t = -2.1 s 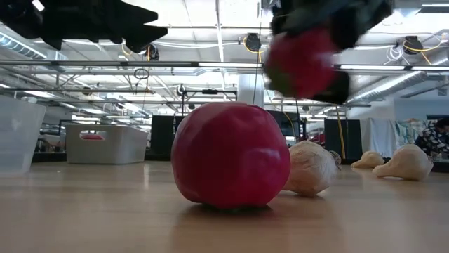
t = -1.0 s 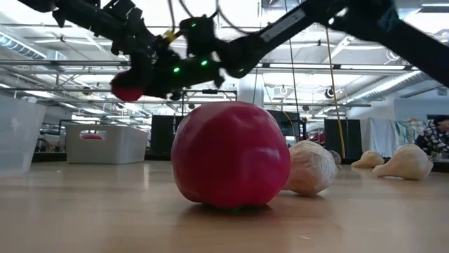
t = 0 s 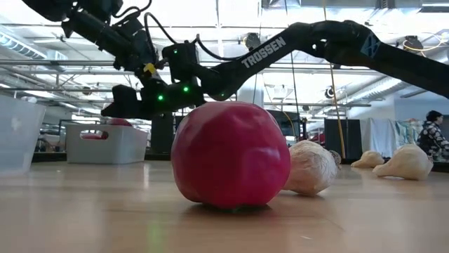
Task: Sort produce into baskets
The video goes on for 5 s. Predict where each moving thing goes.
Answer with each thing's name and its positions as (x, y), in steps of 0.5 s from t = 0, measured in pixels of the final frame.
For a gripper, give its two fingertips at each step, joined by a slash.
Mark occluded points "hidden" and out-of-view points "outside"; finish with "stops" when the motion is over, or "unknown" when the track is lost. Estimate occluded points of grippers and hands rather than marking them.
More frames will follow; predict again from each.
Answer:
robot's left gripper: (154, 73)/(162, 68) (154, 70)/(163, 66) (153, 76)/(161, 71) (159, 78)/(166, 71) (166, 72)/(171, 63) (171, 67)/(173, 53) (171, 36)/(164, 4) outside outside (141, 15)/outside (117, 30)/outside
robot's right gripper: (104, 111)/(127, 114) (113, 103)/(133, 104) (132, 95)/(149, 98) (154, 91)/(168, 100) (139, 76)/(156, 91) (125, 59)/(151, 85) outside/(152, 49) outside outside outside outside

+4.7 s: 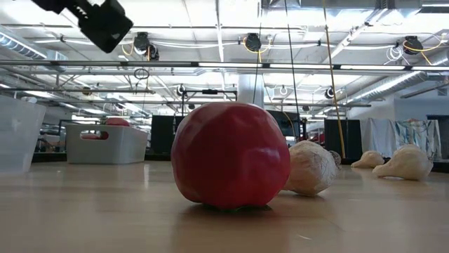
red tomato: (231, 155) (231, 155) (231, 155) (234, 155) (235, 155) (230, 155) (162, 96) (105, 51) (110, 55) (138, 73) (136, 96)
robot's left gripper: (130, 24)/outside (121, 34)/outside (118, 55)/(66, 17) (109, 18)/outside (108, 17)/outside (110, 19)/outside (114, 21)/outside (135, 0)/outside outside (135, 3)/outside (141, 9)/outside
robot's right gripper: outside outside outside/(199, 15) (187, 107)/(217, 117) (213, 203)/(240, 179) (193, 199)/(223, 187) (119, 118)/(165, 137) (37, 42)/(84, 68) (79, 24)/(107, 42) (120, 64)/(136, 76) (123, 93)/(138, 101)

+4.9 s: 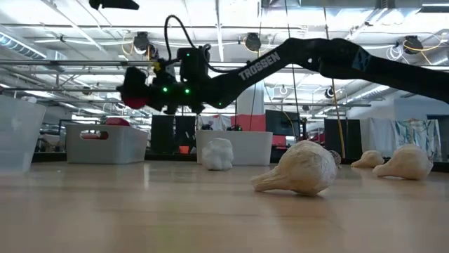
red tomato: (135, 95) (136, 100) (98, 129) hidden hidden hidden hidden hidden hidden hidden hidden
robot's left gripper: (139, 8)/outside (151, 16)/(158, 5) (153, 14)/(160, 2) (152, 15)/(158, 4) (150, 26)/(154, 17) (156, 20)/outside (181, 37)/(172, 6) (203, 71)/(200, 44) (205, 85)/(213, 64) (216, 113)/(232, 98) (218, 124)/(236, 120)
robot's right gripper: (121, 88)/(136, 97) (121, 93)/(137, 100) (119, 92)/(139, 101) (117, 97)/(137, 106) (152, 103)/(169, 111) (233, 97)/(240, 100) (297, 118)/(302, 109) (296, 89)/(307, 106) (296, 66)/(296, 81) (318, 72)/(312, 90) (318, 73)/(313, 91)

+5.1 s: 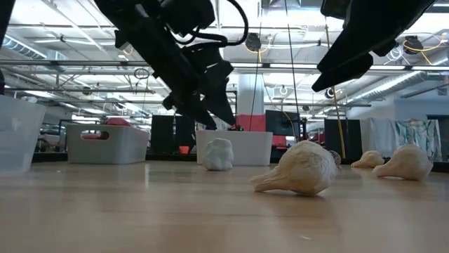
white garlic bulb: (217, 155) (217, 155) (213, 155) (212, 155) (212, 155) (210, 154) (182, 101) (111, 37) hidden hidden hidden
robot's left gripper: (215, 125)/(234, 121) (213, 134)/(231, 133) (208, 155)/(226, 158) (208, 157)/(227, 160) (208, 159)/(225, 162) (208, 160)/(220, 163) (196, 115)/(204, 108) (34, 38)/outside outside outside outside
robot's right gripper: (318, 72)/(313, 91) (316, 72)/(313, 91) (317, 80)/(313, 97) stops

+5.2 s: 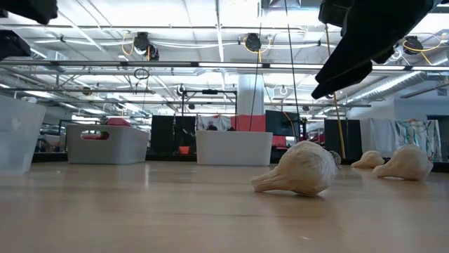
beige garlic bulb: (301, 169) (301, 169) (301, 169) (295, 170) (288, 171) (280, 171) (270, 169) (265, 168) (259, 133) (251, 82) hidden
robot's left gripper: outside outside (84, 8)/outside (242, 19)/outside (324, 129)/(345, 116) (314, 160)/(332, 161) (302, 178)/(313, 185) (292, 187)/(299, 198) (293, 184)/(298, 187) (260, 32)/outside outside
robot's right gripper: (316, 83)/(313, 99) (308, 83)/(308, 100) (301, 92)/(302, 106) (315, 93)/(313, 110) (319, 95)/(313, 108) (311, 97)/(309, 110) (312, 97)/(309, 110) (312, 97)/(309, 110) (312, 97)/(309, 110) (312, 97)/(310, 110) (309, 94)/(311, 111)

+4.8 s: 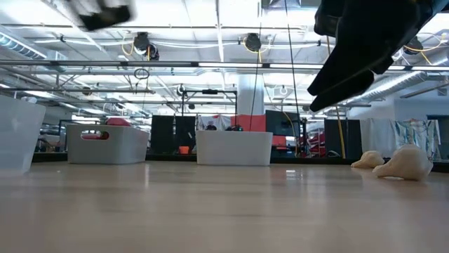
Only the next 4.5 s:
beige garlic bulb: (406, 164) (406, 164) (406, 164) (406, 164) (406, 164) (406, 164) (406, 164) (406, 164) (393, 163) (387, 162)
robot's left gripper: outside outside outside outside outside outside (195, 8)/outside (186, 42)/(171, 9) (188, 43)/(174, 11) (188, 44)/(171, 15)
robot's right gripper: (310, 95)/(311, 111) (307, 92)/(309, 109) (306, 89)/(307, 108) (311, 88)/(312, 111) (409, 109)/(389, 133) (360, 87)/(359, 106) (382, 107)/(381, 111) (409, 157)/(411, 152) (400, 175)/(406, 172) (392, 173)/(395, 173)

